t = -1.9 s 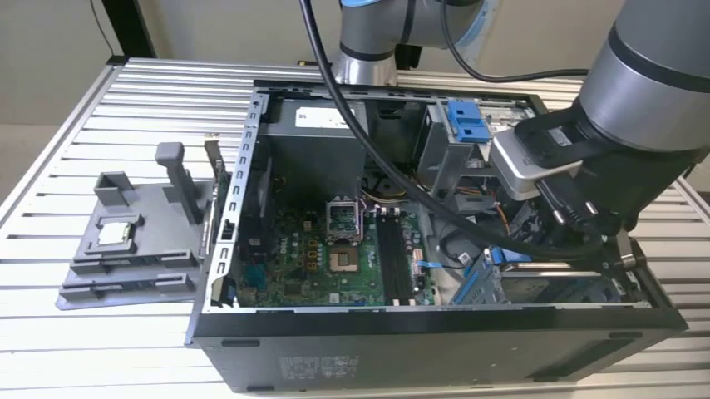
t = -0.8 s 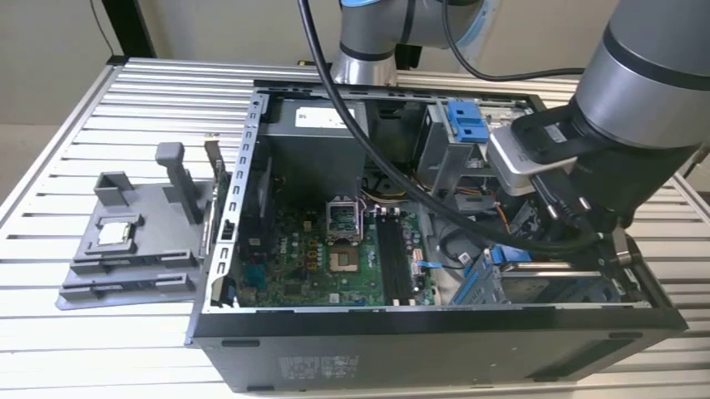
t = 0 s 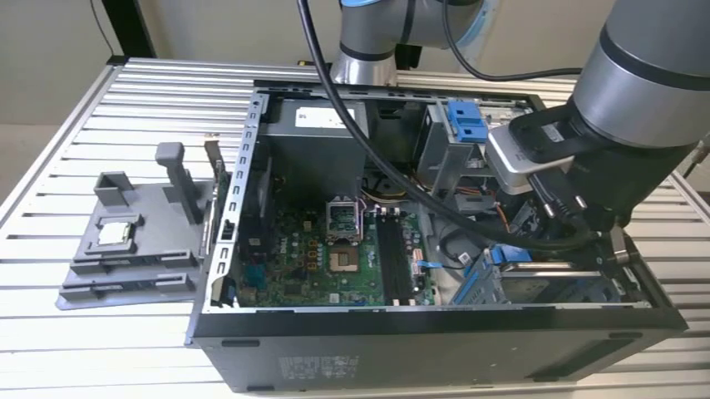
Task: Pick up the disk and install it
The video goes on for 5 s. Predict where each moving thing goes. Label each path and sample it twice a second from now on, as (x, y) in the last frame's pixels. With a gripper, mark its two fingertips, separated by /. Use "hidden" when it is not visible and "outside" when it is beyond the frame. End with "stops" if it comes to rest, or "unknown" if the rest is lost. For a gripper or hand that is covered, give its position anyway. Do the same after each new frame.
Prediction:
gripper: (549, 246)/(549, 246) (550, 248)/(550, 248) (549, 249)/(549, 249) (547, 253)/(547, 253) (546, 254)/(546, 254) (535, 227)/(564, 276) (536, 207)/(580, 279) (545, 192)/(593, 266) (552, 182)/(603, 257) (570, 225)/(570, 225) (570, 225)/(570, 225)

